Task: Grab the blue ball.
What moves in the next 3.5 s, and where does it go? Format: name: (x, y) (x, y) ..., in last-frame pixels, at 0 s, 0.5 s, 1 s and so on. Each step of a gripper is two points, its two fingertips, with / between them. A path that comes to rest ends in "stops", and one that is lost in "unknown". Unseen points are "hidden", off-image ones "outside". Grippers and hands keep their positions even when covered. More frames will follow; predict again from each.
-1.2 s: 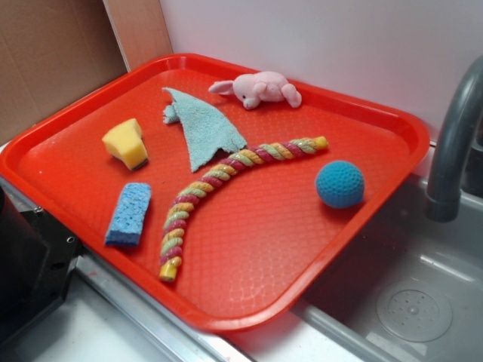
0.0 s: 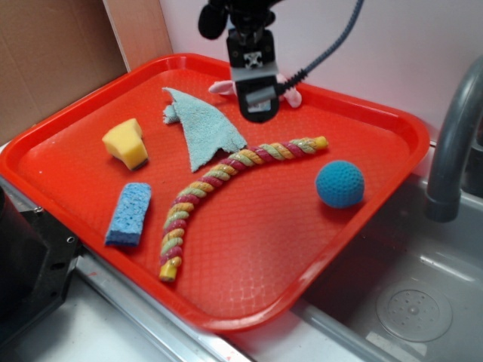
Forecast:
blue ball: (340, 184) (340, 184) (340, 185) (340, 189) (325, 185) (272, 138) (182, 70) (107, 17)
black robot gripper: (260, 117)/(255, 75) (285, 147)/(285, 98) (307, 181)/(316, 127) (323, 221)/(350, 166) (312, 221)/(335, 173) (267, 170)/(277, 128) (199, 90)/(173, 60) (145, 26)/(85, 6)

